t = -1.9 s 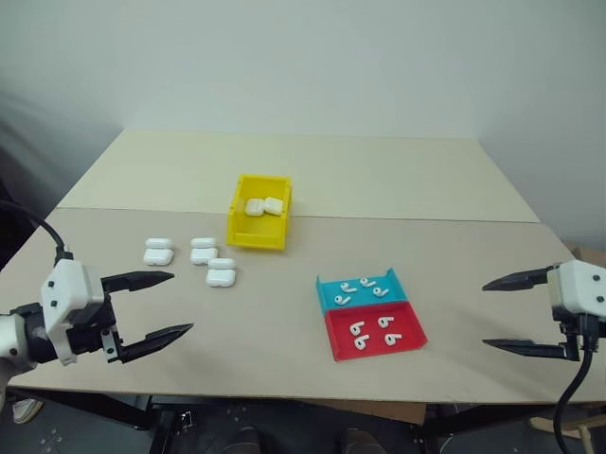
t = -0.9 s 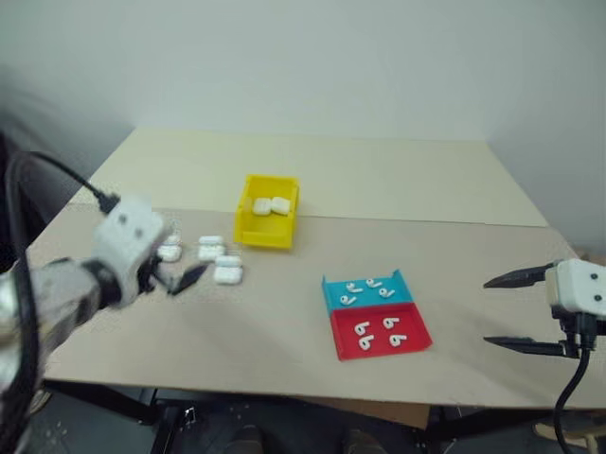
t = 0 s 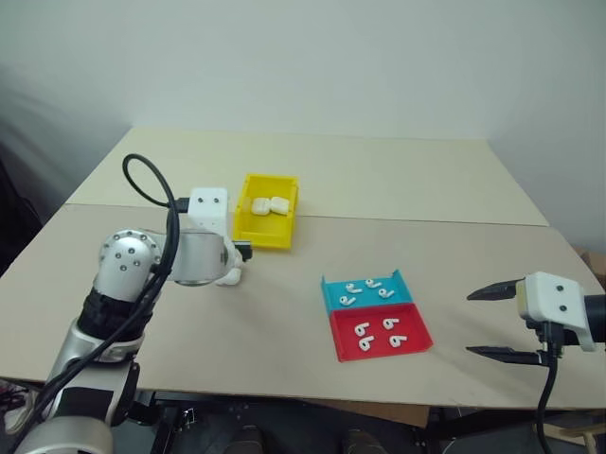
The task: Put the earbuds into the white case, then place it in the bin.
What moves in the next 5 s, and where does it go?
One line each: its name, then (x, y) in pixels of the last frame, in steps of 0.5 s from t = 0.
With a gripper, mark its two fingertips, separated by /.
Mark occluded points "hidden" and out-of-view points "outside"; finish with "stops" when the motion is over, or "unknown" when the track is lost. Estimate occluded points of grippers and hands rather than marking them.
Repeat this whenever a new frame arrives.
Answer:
white earbud case: (228, 270) (230, 270) (229, 270) (229, 270) hidden hidden hidden (220, 234) (230, 230) (270, 256) (283, 301)
left gripper: (206, 249)/(248, 251) (194, 270)/(232, 275) (205, 271)/(243, 271) (210, 273)/(248, 273) (212, 274)/(245, 274) (214, 274)/(242, 274) (217, 274)/(245, 274) (211, 252)/(237, 256) (215, 231)/(247, 247) (258, 250)/(287, 279) (271, 290)/(299, 326)
right gripper: (466, 298)/(465, 348) (467, 298)/(466, 347) (467, 305)/(466, 355) (469, 308)/(467, 358) (470, 310)/(467, 359) (471, 311)/(468, 360) (470, 310)/(467, 360) (470, 309)/(468, 359) (467, 294)/(466, 346) (444, 293)/(454, 349) (416, 309)/(434, 362)

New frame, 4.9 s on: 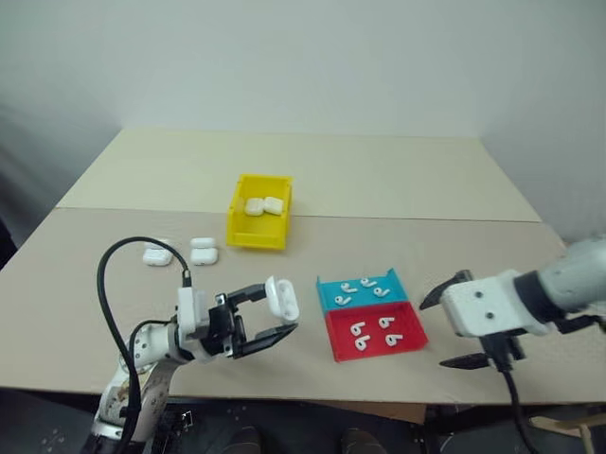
white earbud case: (282, 300) (284, 307) (286, 313) (287, 314) (288, 315) (289, 316) (290, 317) (292, 312) (297, 296) (302, 284) (303, 282)
white earbud: (392, 339) hidden hidden hidden hidden hidden hidden hidden (383, 268) (360, 228) (321, 249)
left gripper: (271, 288)/(298, 324) (273, 295)/(301, 332) (275, 301)/(303, 339) (276, 302)/(303, 340) (276, 302)/(304, 340) (278, 302)/(305, 341) (279, 303)/(306, 342) (281, 298)/(310, 337) (283, 284)/(317, 326) (287, 271)/(323, 319) (289, 270)/(324, 317)
right gripper: (419, 307)/(438, 363) (403, 315)/(419, 356) (389, 323)/(402, 351) (385, 328)/(396, 349) (385, 331)/(394, 347) (386, 333)/(393, 346) (388, 334)/(392, 344) (384, 316)/(387, 327) (378, 256)/(380, 272) (353, 216)/(354, 235) (314, 236)/(316, 257)

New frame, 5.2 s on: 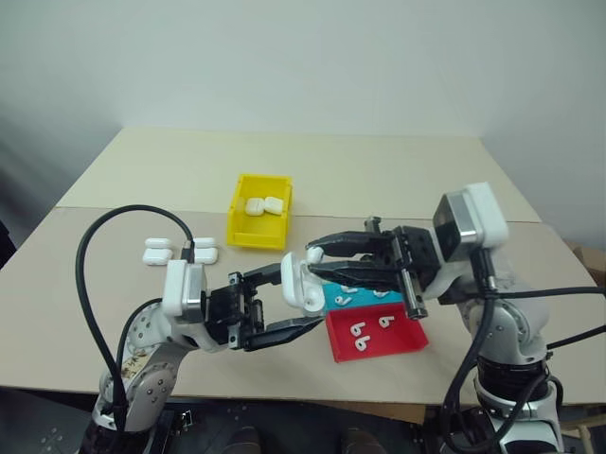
white earbud case: (303, 283) (304, 284) (304, 286) (278, 320) (281, 332) (286, 332) stops
white earbud: (312, 258) (308, 261) (309, 272) (284, 307) (285, 320) stops
left gripper: (289, 270)/(324, 318) (290, 271)/(325, 319) (291, 273)/(324, 320) (270, 304)/(292, 347) (273, 315)/(294, 357) (277, 315)/(299, 356) stops
right gripper: (306, 246)/(308, 268) (302, 248)/(302, 270) (302, 250)/(302, 281) (349, 241)/(348, 263) (361, 269)/(367, 287) (363, 275)/(371, 288) stops

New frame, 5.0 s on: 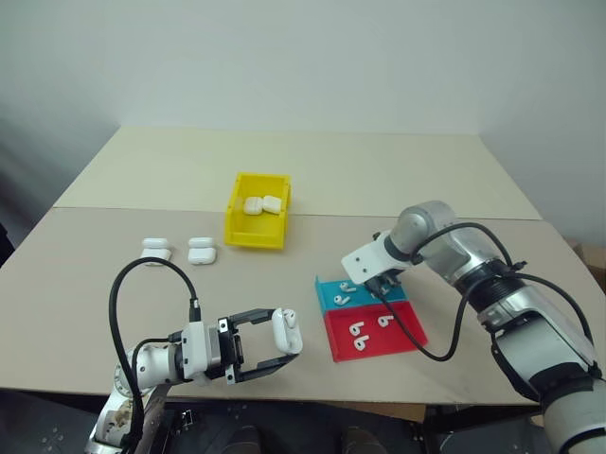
white earbud case: (287, 331) (288, 332) (289, 329) (303, 297) (318, 265) (323, 258) (326, 259) (328, 260) (328, 260) (327, 260) (334, 262)
white earbud: (290, 319) (291, 320) (292, 317) (308, 285) (324, 252) (329, 245) (332, 246) (334, 247) (334, 247) (333, 248) hidden
white earbud: hidden hidden hidden hidden (365, 223) (354, 240) (346, 250) (339, 260) (339, 260) (337, 266) hidden
left gripper: (278, 313)/(298, 354) (279, 314)/(299, 355) (280, 311)/(299, 352) (293, 282)/(318, 325) (306, 253)/(337, 299) (311, 246)/(343, 292) (314, 247)/(346, 292) (316, 249)/(348, 292) (316, 249)/(348, 292) (315, 250)/(347, 293) (322, 249)/(350, 292)
right gripper: (362, 278)/(367, 288) (363, 279)/(366, 287) (363, 279)/(366, 287) (364, 248)/(363, 259) (365, 217)/(360, 231) (354, 228)/(348, 244) (346, 238)/(340, 254) (340, 249)/(333, 264) (340, 250)/(332, 265) (342, 250)/(335, 272) (342, 249)/(337, 266)

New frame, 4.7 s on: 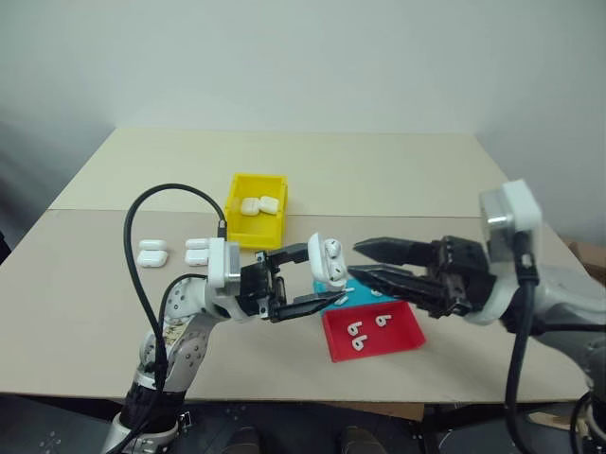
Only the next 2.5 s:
white earbud case: (328, 261) (338, 263) (349, 265) (327, 245) (286, 211) (256, 189)
left gripper: (315, 250)/(347, 293) (326, 248)/(353, 291) (336, 247)/(359, 288) (313, 233)/(337, 265) (273, 209)/(299, 225) (242, 195)/(270, 200)
right gripper: (353, 247)/(347, 269) (335, 250)/(331, 264) (317, 254)/(315, 260) (332, 250)/(332, 255) (366, 243)/(367, 247) (394, 237)/(395, 241)

